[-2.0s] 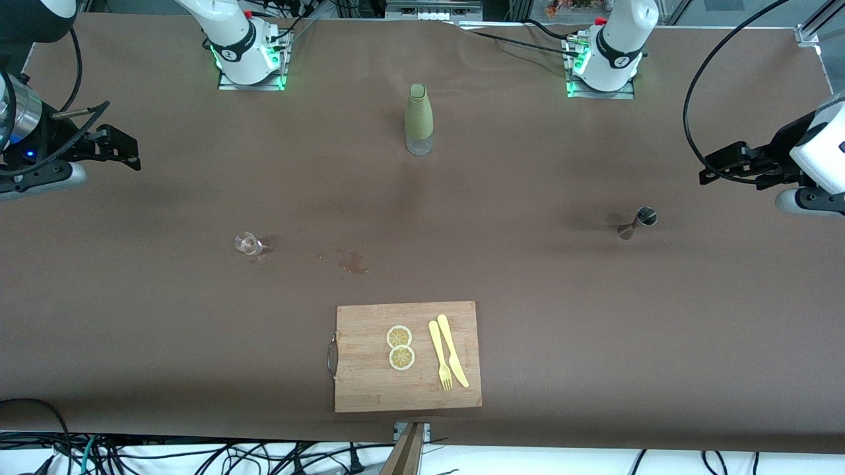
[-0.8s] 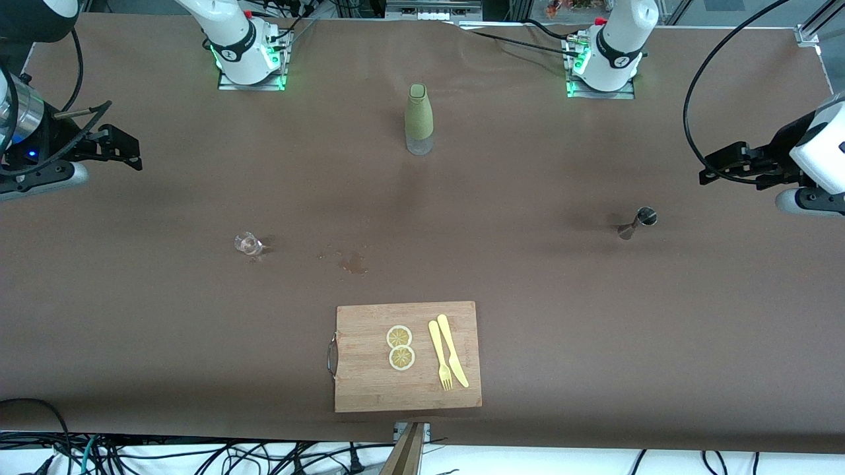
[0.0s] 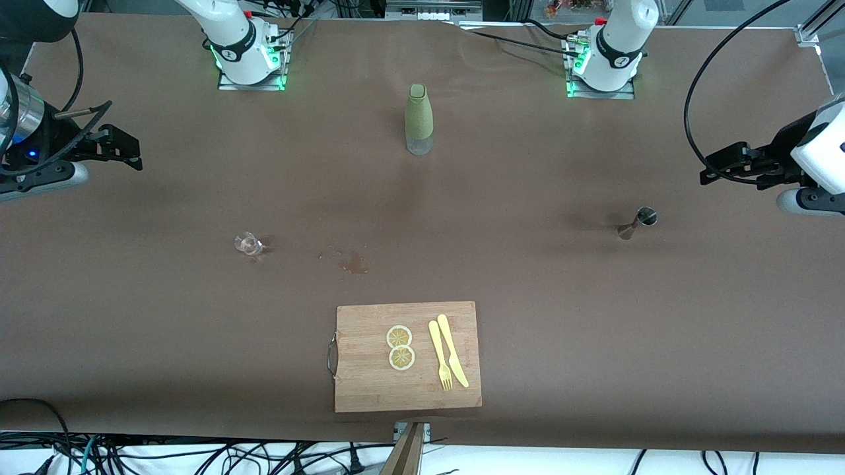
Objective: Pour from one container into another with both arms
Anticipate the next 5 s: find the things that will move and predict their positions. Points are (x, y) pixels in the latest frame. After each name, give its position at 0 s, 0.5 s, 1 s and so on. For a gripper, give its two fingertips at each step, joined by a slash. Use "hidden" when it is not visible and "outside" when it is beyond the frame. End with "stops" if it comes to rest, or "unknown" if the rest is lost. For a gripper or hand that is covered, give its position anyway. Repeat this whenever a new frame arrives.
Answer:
robot's left gripper: (703, 179)/(755, 183) (703, 179)/(755, 183) (704, 179)/(756, 183) (705, 179)/(757, 183) (708, 180)/(760, 184) (715, 184)/(766, 188) (731, 193)/(779, 201) (732, 188)/(757, 218) (722, 175)/(724, 214) (695, 182)/(690, 218) (678, 181)/(675, 217)
robot's right gripper: (83, 177)/(137, 166) (83, 177)/(137, 166) (83, 177)/(137, 166) (83, 177)/(137, 166) (83, 177)/(137, 166) (93, 185)/(144, 167) (104, 177)/(154, 161) (114, 179)/(162, 163) (140, 197)/(177, 166) (163, 235)/(179, 196) (187, 250)/(191, 210)

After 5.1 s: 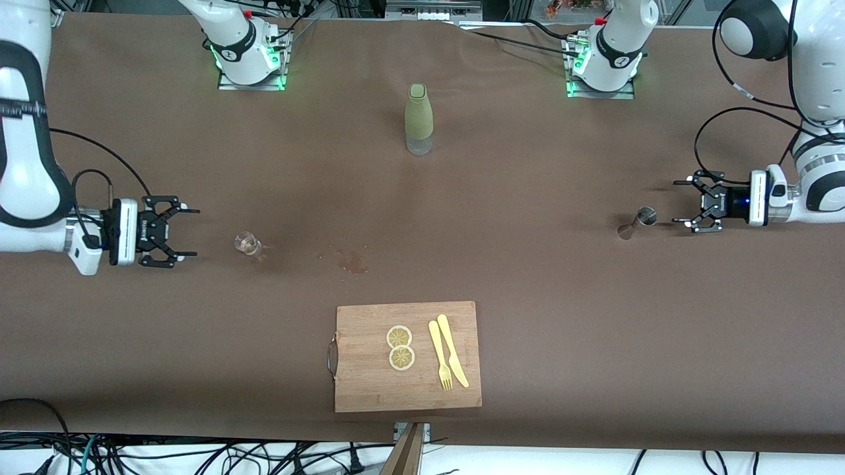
metal jigger: (638, 223) (638, 223) (638, 223) (638, 223) (638, 223) (638, 222) (628, 226) (594, 240) (522, 255) (468, 253) (429, 245)
robot's left gripper: (673, 185)/(672, 220) (650, 202)/(654, 235) (639, 206)/(643, 239) (633, 207)/(636, 240) (630, 211)/(633, 236) (628, 220)/(629, 228) (622, 226)/(622, 233) (583, 241)/(584, 248) (513, 256)/(514, 263) (462, 255)/(462, 263) (424, 251)/(425, 259)
robot's right gripper: (196, 252)/(199, 214) (223, 260)/(223, 225) (236, 263)/(237, 230) (245, 267)/(247, 235) (256, 269)/(258, 237) (261, 268)/(262, 239) (262, 266)/(264, 238) (265, 261)/(266, 242) stops

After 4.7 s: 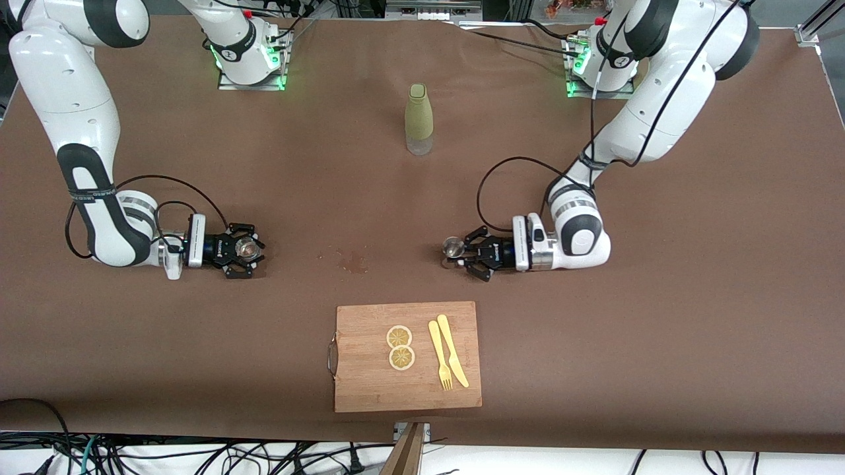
small clear glass: (247, 248) (251, 246) (260, 242) (294, 235) (319, 234) (330, 233) (326, 229) (324, 224) (330, 220) (334, 220) (326, 216)
metal jigger: (452, 252) (417, 241) (386, 231) (368, 227) (359, 230) (354, 232) stops
robot's left gripper: (447, 253)/(447, 261) (411, 245)/(412, 253) (381, 232)/(382, 240) (366, 228)/(367, 236) (358, 233)/(359, 241) (354, 237)/(355, 244) stops
robot's right gripper: (269, 257)/(269, 246) (268, 260)/(269, 249) (283, 251)/(283, 240) (315, 246)/(315, 234) (337, 246)/(337, 234) (344, 246)/(345, 234) (339, 240)/(339, 229) (335, 237)/(335, 225) (337, 233)/(337, 221) stops

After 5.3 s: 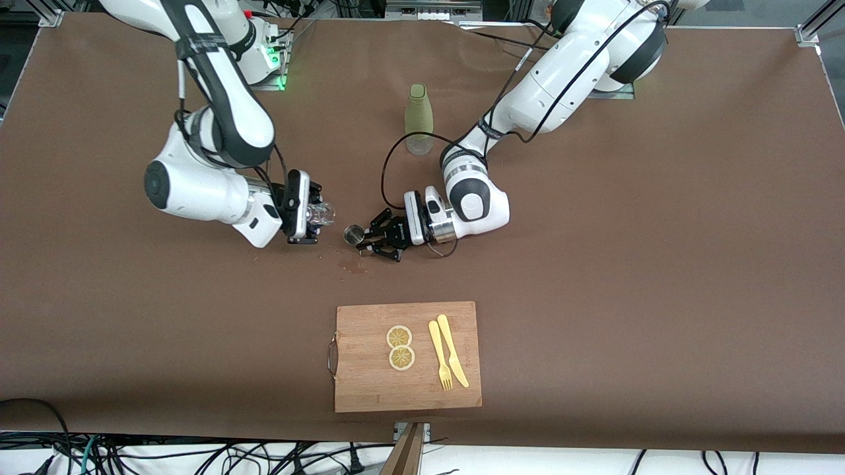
small clear glass: (321, 214) (306, 206) (278, 205) (247, 213) (235, 227) (232, 237) (230, 242) (234, 240) (239, 239) stops
metal jigger: (355, 237) (366, 247) (387, 246) (433, 239) (499, 240) (566, 232) (613, 218) (633, 215) (641, 219) stops
robot's left gripper: (355, 241)/(356, 248) (365, 251)/(366, 258) (383, 251)/(385, 259) (427, 240)/(428, 248) (496, 242)/(496, 249) (562, 233)/(562, 241) (608, 216)/(608, 223) (631, 212)/(631, 220) (633, 218)/(632, 226) stops
robot's right gripper: (327, 223)/(328, 212) (320, 217)/(321, 205) (297, 213)/(298, 201) (273, 223)/(273, 210) (268, 232)/(266, 221) (259, 241)/(258, 231) (256, 246)/(255, 237) (261, 242)/(260, 234) (263, 242)/(262, 233) stops

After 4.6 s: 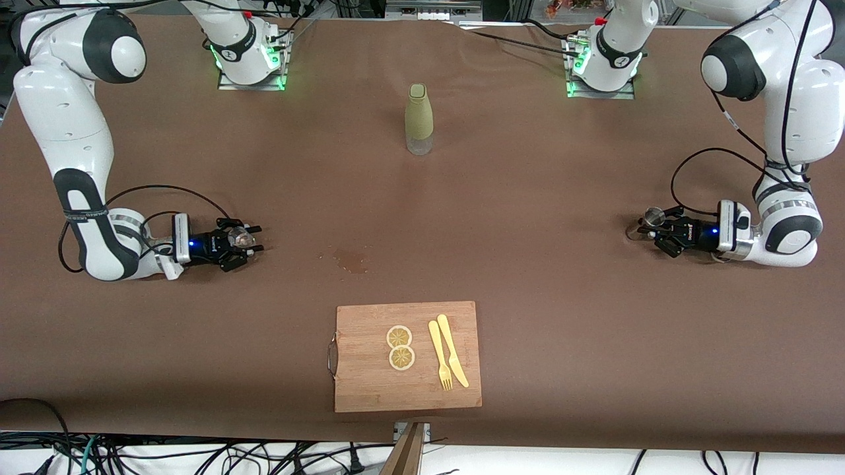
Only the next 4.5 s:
robot's left gripper: (638, 222)/(638, 229) (636, 222)/(636, 229) (642, 220)/(641, 246) (667, 220)/(662, 253) (693, 227)/(690, 261) (717, 214)/(721, 244) (711, 199)/(735, 222) (682, 167)/(722, 193) (718, 164)/(772, 184) (698, 175)/(756, 184)
robot's right gripper: (262, 245)/(260, 228) (259, 248)/(257, 228) (239, 253)/(235, 227) (213, 263)/(206, 231) (163, 262)/(158, 224) (107, 233)/(117, 189) (81, 189)/(116, 153) (67, 162)/(120, 136) (79, 151)/(132, 135) (79, 148)/(133, 134)

